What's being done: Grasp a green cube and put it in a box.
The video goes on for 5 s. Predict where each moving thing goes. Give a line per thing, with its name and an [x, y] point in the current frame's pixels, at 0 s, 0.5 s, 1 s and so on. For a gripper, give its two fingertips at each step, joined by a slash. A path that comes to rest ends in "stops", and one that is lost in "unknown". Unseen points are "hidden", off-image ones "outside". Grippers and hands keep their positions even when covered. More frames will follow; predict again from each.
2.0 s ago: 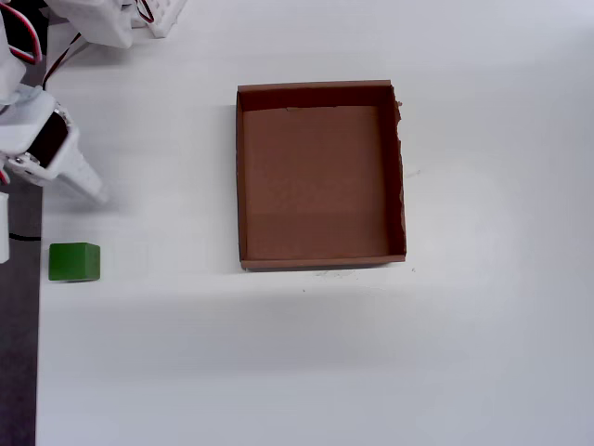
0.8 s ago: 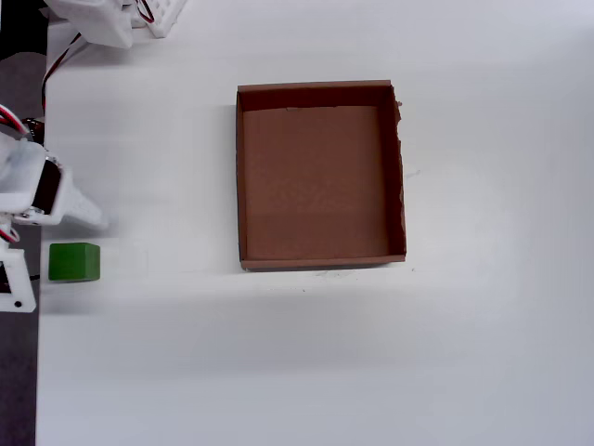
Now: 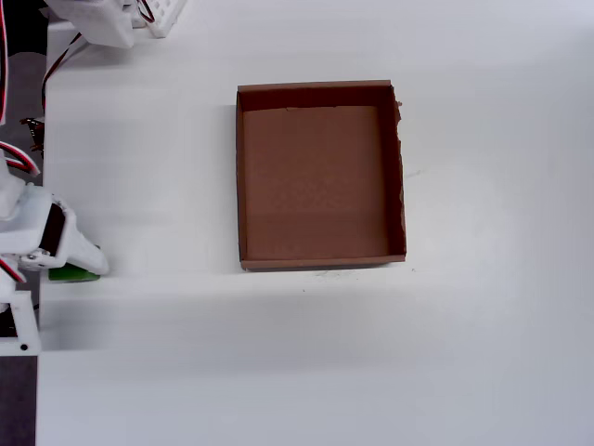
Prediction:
green cube: [74, 262] [74, 262] [74, 262] [71, 263] [76, 255] [129, 238] [244, 166] hidden hidden hidden [299, 180]
gripper: [36, 260]/[63, 264] [38, 267]/[65, 271] [45, 257]/[63, 260] [46, 256]/[54, 258] [52, 248]/[54, 249] [102, 225]/[103, 226] [208, 137]/[209, 137] [264, 164]/[264, 164] [266, 168]/[266, 168] [263, 162]/[270, 162] [131, 139]/[144, 144]

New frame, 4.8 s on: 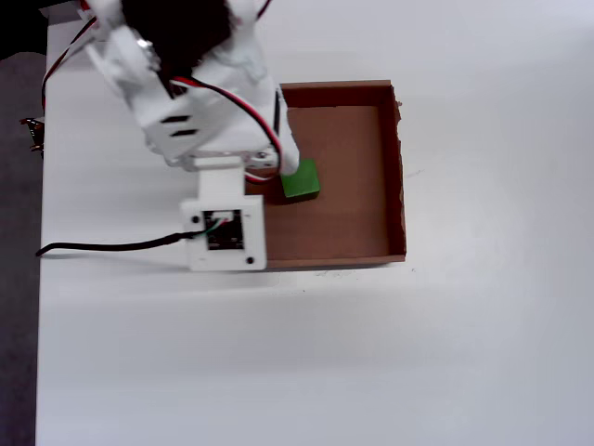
gripper: [207, 150]/[219, 152] [97, 97]/[105, 104] [98, 95]/[105, 102] [98, 89]/[106, 96] stops

